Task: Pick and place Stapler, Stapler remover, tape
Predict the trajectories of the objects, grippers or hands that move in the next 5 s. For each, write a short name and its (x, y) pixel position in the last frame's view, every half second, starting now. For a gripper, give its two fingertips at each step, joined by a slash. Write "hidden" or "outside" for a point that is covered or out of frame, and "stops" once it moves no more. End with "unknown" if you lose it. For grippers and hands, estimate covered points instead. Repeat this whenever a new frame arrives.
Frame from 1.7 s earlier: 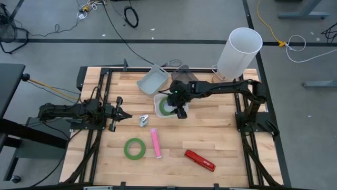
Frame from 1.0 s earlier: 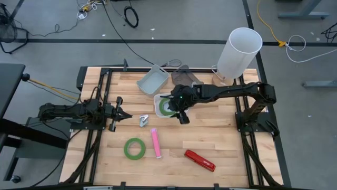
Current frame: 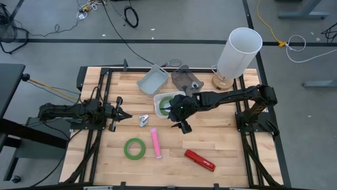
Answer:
robot's right gripper: (172, 127)/(168, 119) (171, 124)/(168, 116) (172, 128)/(168, 120) (170, 127)/(167, 119) (171, 121)/(169, 112) (180, 127)/(178, 118) (192, 140)/(191, 132) (203, 156)/(202, 147) (202, 162)/(202, 153) (199, 164)/(199, 156) (198, 164)/(199, 156)

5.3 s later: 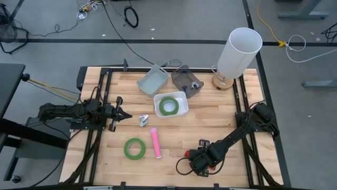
red stapler: (200, 160) (201, 159) (184, 144) (167, 117) (164, 96) (163, 90) (162, 84) (160, 86) (158, 88) (158, 90) (160, 93)
robot's left gripper: (132, 116)/(132, 117) (132, 116)/(132, 117) (132, 117)/(132, 117) (132, 116)/(132, 117) (132, 115)/(132, 115) (133, 113)/(133, 114) (127, 103)/(127, 103) (124, 88)/(124, 91) (133, 77)/(136, 88) (144, 78)/(146, 90) (151, 83)/(152, 96)
robot's right gripper: (198, 163)/(199, 156) (198, 162)/(199, 156) (182, 149)/(182, 143) (166, 119)/(166, 113) (164, 98)/(166, 92) (162, 89)/(164, 83) (162, 87)/(164, 82) (158, 87)/(160, 81) (158, 88)/(159, 83) (158, 94)/(159, 88) (161, 96)/(161, 90)

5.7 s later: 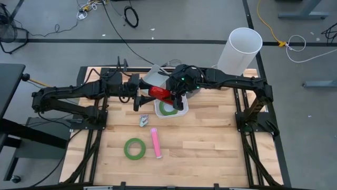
red stapler: (162, 96) (162, 96) (163, 97) (163, 97) (163, 99) (161, 102) (160, 95) (157, 84) (154, 76) (155, 74) (157, 75)
robot's left gripper: (155, 88)/(156, 99) (157, 90)/(157, 97) (157, 90)/(157, 97) (157, 91)/(157, 97) (157, 91)/(157, 98) (156, 91)/(157, 98) (155, 84)/(157, 90) (148, 69)/(152, 75) (151, 67)/(155, 73) (153, 65)/(157, 70) (158, 66)/(161, 71)
robot's right gripper: (164, 98)/(164, 92) (165, 98)/(165, 93) (165, 98)/(165, 93) (165, 99)/(165, 93) (164, 99)/(164, 92) (165, 96)/(166, 86) (171, 82)/(173, 72) stops

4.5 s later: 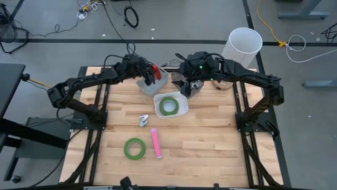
red stapler: (155, 74) (157, 75) (160, 75) (158, 80) (157, 83) stops
robot's left gripper: (153, 65)/(157, 70) (158, 66)/(161, 71) (159, 68)/(162, 73) (158, 68)/(162, 75) (158, 68)/(162, 75) (154, 69)/(158, 77) (150, 84)/(152, 93) (141, 101)/(143, 108) (140, 106)/(142, 112) (141, 108)/(142, 113) (143, 110)/(144, 116)

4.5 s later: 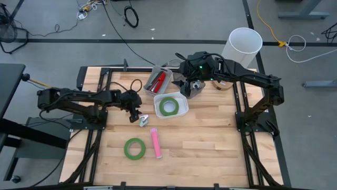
robot's left gripper: (141, 108)/(142, 113) (143, 110)/(144, 116) (142, 111)/(143, 116) (140, 111)/(141, 116) (141, 112)/(142, 117) (143, 113)/(144, 118) (143, 113)/(144, 118) (143, 115)/(143, 116) (144, 115)/(144, 116) (145, 114)/(145, 114) (147, 110)/(147, 110)

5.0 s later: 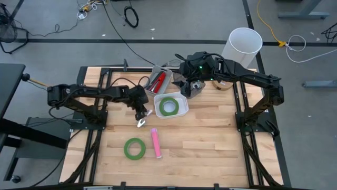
purple staple remover: (148, 113) (153, 102) (157, 90) (162, 82) (164, 85) (166, 88) stops
robot's left gripper: (147, 110)/(147, 110) (148, 101)/(148, 101) (153, 87)/(153, 87) (161, 81)/(161, 81) (163, 81)/(163, 81) (165, 87)/(165, 87) stops
robot's right gripper: (172, 83)/(175, 73) (172, 83)/(175, 73) (173, 78)/(177, 68) (174, 83)/(176, 72) (174, 89)/(174, 79) (174, 89)/(174, 79) (171, 92)/(170, 83) (169, 94)/(168, 84) (169, 93)/(168, 86) stops

